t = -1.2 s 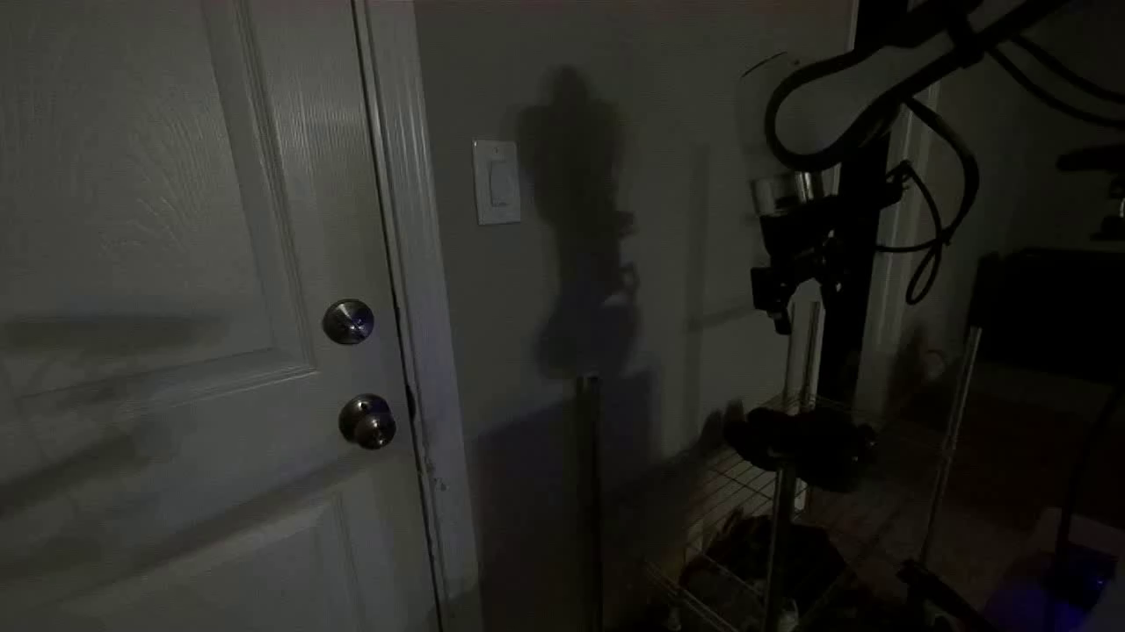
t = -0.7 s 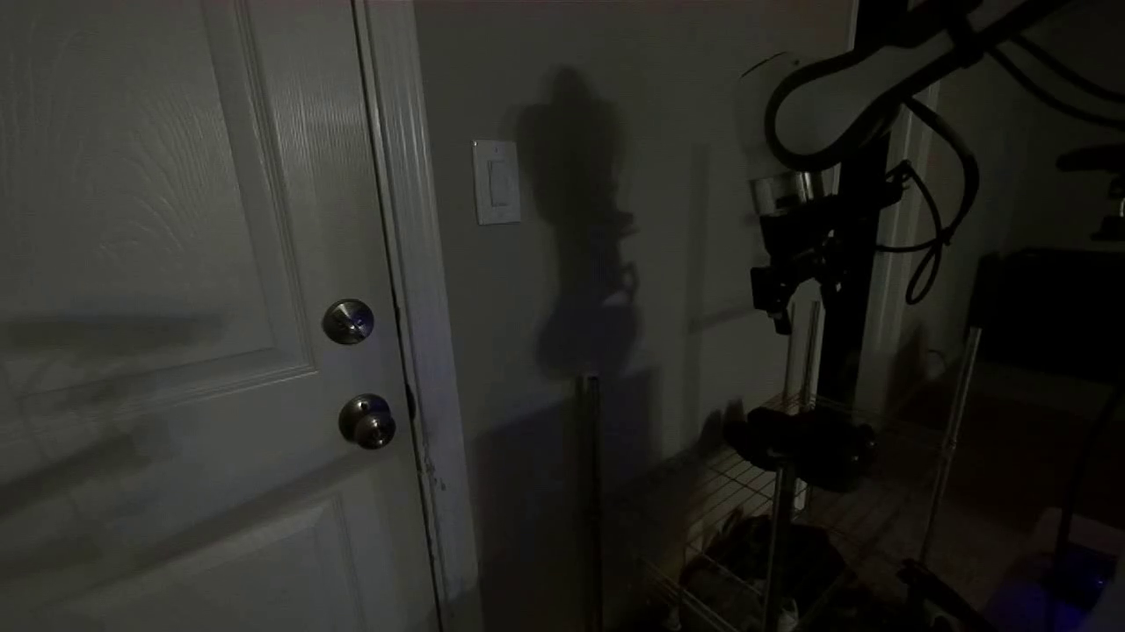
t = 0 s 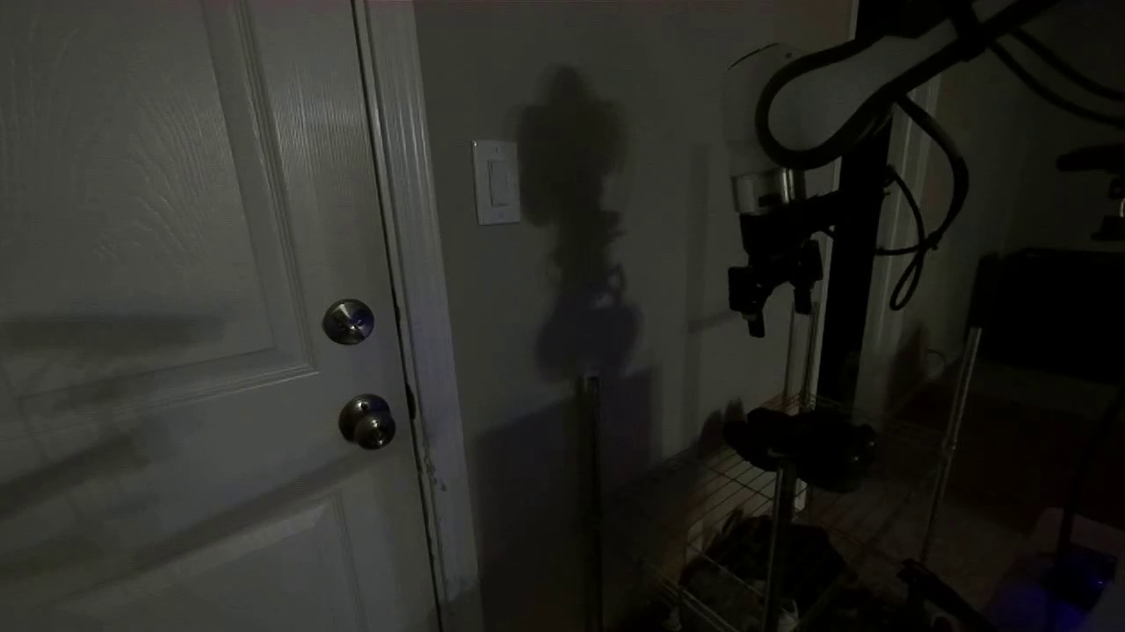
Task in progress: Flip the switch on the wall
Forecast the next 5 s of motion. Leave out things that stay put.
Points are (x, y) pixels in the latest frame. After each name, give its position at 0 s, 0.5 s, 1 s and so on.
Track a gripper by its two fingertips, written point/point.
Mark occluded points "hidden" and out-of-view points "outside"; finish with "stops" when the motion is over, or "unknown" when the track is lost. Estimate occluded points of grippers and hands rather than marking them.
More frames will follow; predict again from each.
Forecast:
gripper: (802, 313)/(759, 334) (732, 312)/(689, 330) (675, 298)/(631, 313) (620, 274)/(590, 279) (575, 244)/(568, 245) (556, 203)/(556, 203) (531, 191)/(531, 191) (523, 174)/(522, 174) stops

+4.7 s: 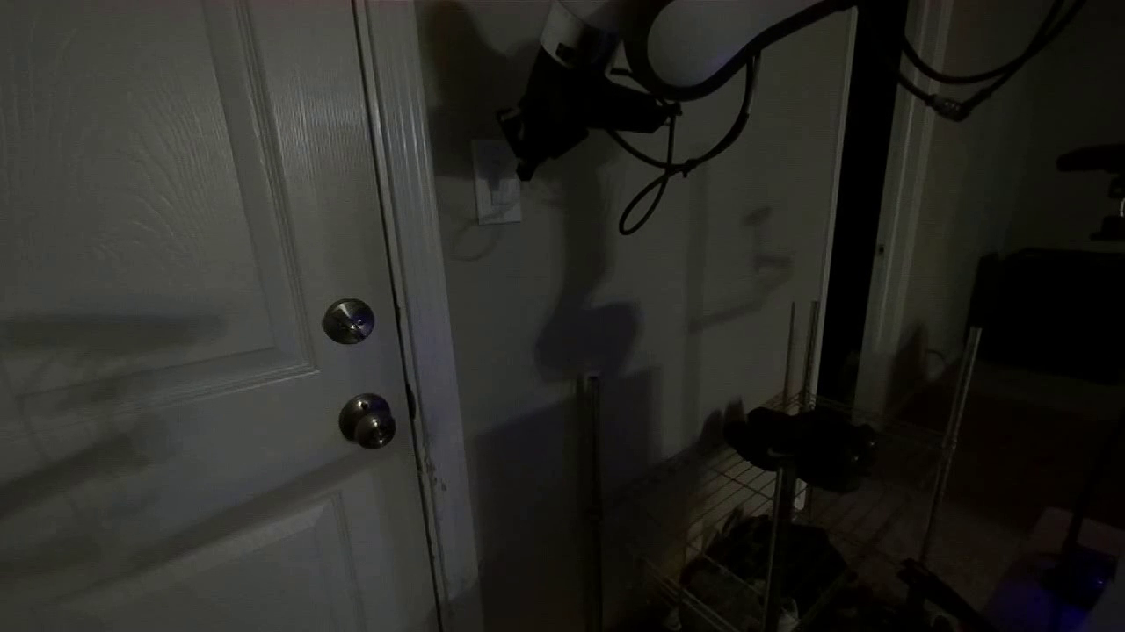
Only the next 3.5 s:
gripper: (524, 175)/(523, 175) (524, 175)/(523, 175) (522, 173)/(521, 173) (494, 173)/(494, 173) (496, 176)/(495, 176) (499, 170)/(498, 170) (499, 170)/(498, 170) (510, 179)/(509, 179)

